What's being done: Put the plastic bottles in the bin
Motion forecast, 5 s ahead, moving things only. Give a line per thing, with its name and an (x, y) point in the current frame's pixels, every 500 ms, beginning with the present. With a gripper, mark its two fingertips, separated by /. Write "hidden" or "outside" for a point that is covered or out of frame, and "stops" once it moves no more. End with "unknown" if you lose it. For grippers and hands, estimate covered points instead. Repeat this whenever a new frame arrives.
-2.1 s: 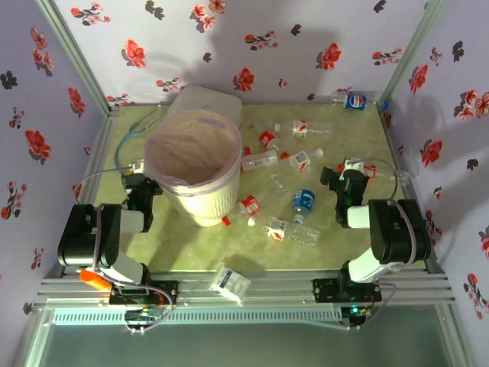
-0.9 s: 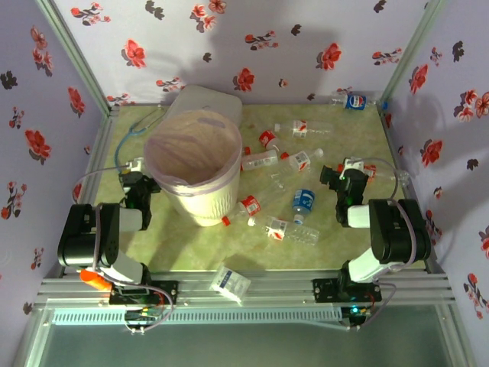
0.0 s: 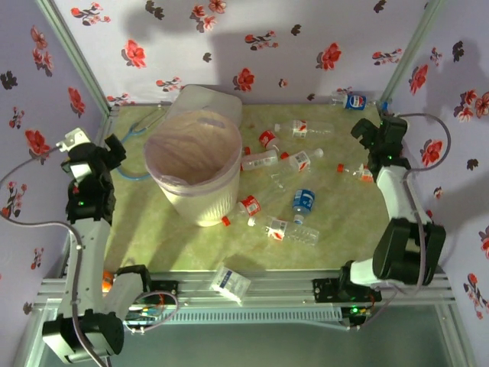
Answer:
blue-label Pepsi bottle: (357, 102) (357, 102) (357, 102) (357, 101) (357, 101) (358, 103) (361, 107) (351, 91) (293, 82) (212, 103) (196, 137)
robot's left gripper: (78, 156)/(107, 139) (97, 151)/(126, 139) (112, 152)/(137, 140) (114, 150)/(139, 138) (114, 148)/(138, 136) (112, 148)/(135, 135) (110, 149)/(134, 136) (125, 155)/(148, 145) (139, 167)/(160, 158) (144, 166)/(163, 158) (144, 166)/(163, 159)
robot's right gripper: (362, 126)/(384, 143) (356, 128)/(364, 150) (347, 108)/(351, 130) (347, 95)/(349, 115) (349, 92)/(349, 109) (350, 100)/(350, 107) (353, 108)/(354, 115) (344, 90)/(346, 97) (288, 87)/(295, 90) (206, 126)/(214, 122) (200, 152)/(207, 146)

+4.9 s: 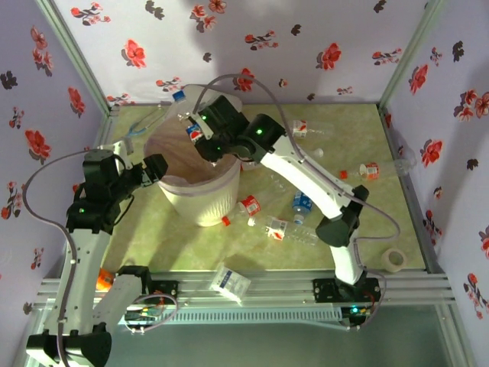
blue-label Pepsi bottle: (196, 133) (197, 154) (198, 165) (199, 170) (201, 174) (201, 174) (201, 174) (201, 174) (201, 174) (203, 175) (206, 176)
red-label cola bottle: (380, 168) (380, 168) (380, 168) (380, 168) (380, 168) (380, 167) (380, 165) (371, 156) (326, 121) (260, 120) (194, 119)
robot's left gripper: (143, 166)/(163, 159) (143, 166)/(162, 159) (143, 166)/(163, 159) (142, 166)/(162, 158) (142, 165)/(162, 158) (142, 165)/(162, 158) (141, 166)/(161, 158) (141, 166)/(161, 158) (143, 165)/(163, 157) (150, 160)/(164, 155) (152, 158)/(164, 153)
robot's right gripper: (202, 148)/(210, 142) (200, 173)/(210, 165) (189, 176)/(212, 157) (260, 103)/(295, 98) (353, 153)/(375, 169) (373, 157)/(387, 178) (367, 162)/(374, 177) (368, 161)/(374, 173) (316, 123)/(326, 131) (245, 97)/(258, 99) (191, 129)/(205, 125)

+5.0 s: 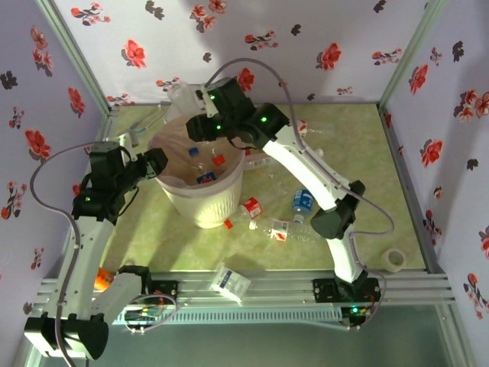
red-label cola bottle: (194, 119) (188, 145) (187, 168) (187, 170) stops
clear water bottle with white cap: (306, 128) (306, 128) (306, 128) (306, 128) (306, 128) (306, 128) (305, 128) (305, 128) (307, 128) (320, 98) (255, 94)
robot's right gripper: (191, 130)/(204, 126) (188, 156)/(204, 149) (187, 164)/(213, 153) (202, 138)/(231, 127) (298, 129)/(325, 139) (319, 123)/(330, 145) (316, 109)/(321, 132) (303, 118)/(308, 139) (305, 122)/(309, 136) (320, 89)/(324, 100) (251, 81)/(262, 87)

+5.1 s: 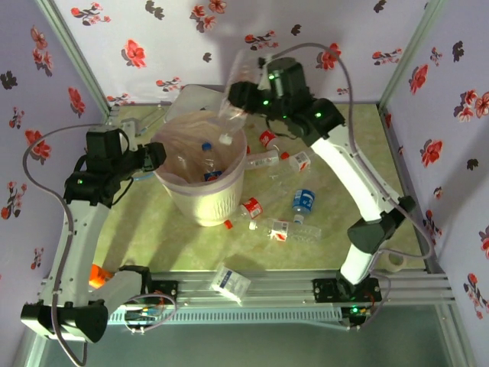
clear water bottle with white cap: (238, 95) (206, 149) (213, 170) (217, 169) stops
red-label cola bottle: (267, 137) hidden (267, 137) hidden (267, 137) (267, 137) (267, 136) (271, 131) (268, 112) (235, 95) (186, 142)
robot's right gripper: (232, 93)/(244, 96) (188, 157)/(200, 153) (185, 173)/(209, 165) (196, 145)/(224, 133) (267, 109)/(299, 105) (260, 128)/(283, 126) (259, 141)/(279, 140) (267, 139)/(281, 139) (288, 108)/(303, 108) (240, 106)/(255, 106) (190, 153)/(205, 148)

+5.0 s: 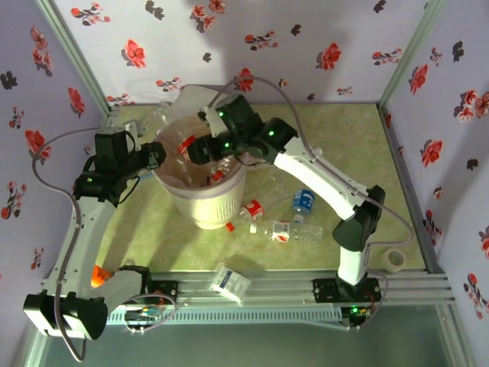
blue-label Pepsi bottle: (213, 176) (214, 176) (218, 176) (222, 176) (224, 176) (225, 175) (226, 175) (227, 173) (227, 170) (214, 162) (200, 159)
red-label cola bottle: (188, 176) (188, 177) (188, 179) (188, 180) (188, 181) (188, 182) (188, 182) (188, 183) (187, 183) (175, 181) (160, 180)
red-label cola bottle: (186, 142) (191, 173) (195, 175) (199, 175) (202, 173) (202, 174) (203, 173) (205, 170) (204, 168) (190, 165) (176, 165)
white bin with pink liner: (201, 170) (201, 170) (201, 170) (201, 170) (201, 170) (201, 170) (201, 170) (201, 169) (199, 166) (184, 163) (170, 163)
robot's left gripper: (155, 151)/(162, 148) (155, 150)/(163, 147) (155, 149)/(162, 147) (156, 149)/(163, 147) (151, 148)/(160, 144) (150, 144)/(160, 139) (150, 142)/(158, 137) (151, 143)/(160, 138) (154, 141)/(157, 139) (132, 147)/(134, 146) (120, 151)/(122, 150)
robot's right gripper: (190, 154)/(205, 149) (193, 155)/(217, 145) (188, 151)/(203, 146) (190, 152)/(205, 146) (173, 150)/(188, 147) (170, 158)/(188, 155) (170, 160)/(187, 158) (177, 146)/(197, 141) (264, 119)/(289, 128) (244, 136)/(265, 136) (218, 159)/(235, 148)

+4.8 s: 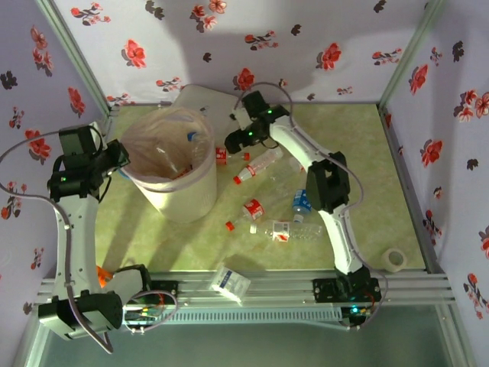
blue-label Pepsi bottle: (200, 159) (200, 159) (200, 159) (205, 161) (213, 166) (221, 170) (226, 171) (231, 173) stops
red-label cola bottle: (160, 180) (160, 180) (160, 180) (165, 182) (172, 184) (179, 186) (184, 186) (189, 186) stops
red-label cola bottle: (176, 165) (176, 165) (176, 165) (180, 167) (187, 169) (195, 172) (200, 173) (206, 173) stops
red-label cola bottle: (215, 155) (214, 154) (214, 153) (224, 141) (242, 120) (260, 100) (227, 114) (194, 129) (201, 164) (204, 172) (203, 173)
white bin with pink liner: (170, 163) (170, 163) (170, 163) (174, 165) (182, 167) (190, 169) (196, 169) (201, 170) stops
robot's left gripper: (120, 151)/(122, 150) (120, 151)/(122, 150) (121, 151)/(122, 150) (119, 156)/(121, 155) (121, 157)/(122, 156) (144, 147)/(146, 146) (158, 143)/(160, 143) stops
robot's right gripper: (230, 149)/(248, 140) (216, 162)/(233, 150) (218, 165)/(230, 156) (218, 165)/(228, 158) (228, 136)/(240, 131) (267, 116)/(281, 113) (232, 121)/(246, 115) (199, 144)/(212, 138) (197, 152)/(217, 143) (189, 130)/(201, 124) (191, 150)/(198, 146)

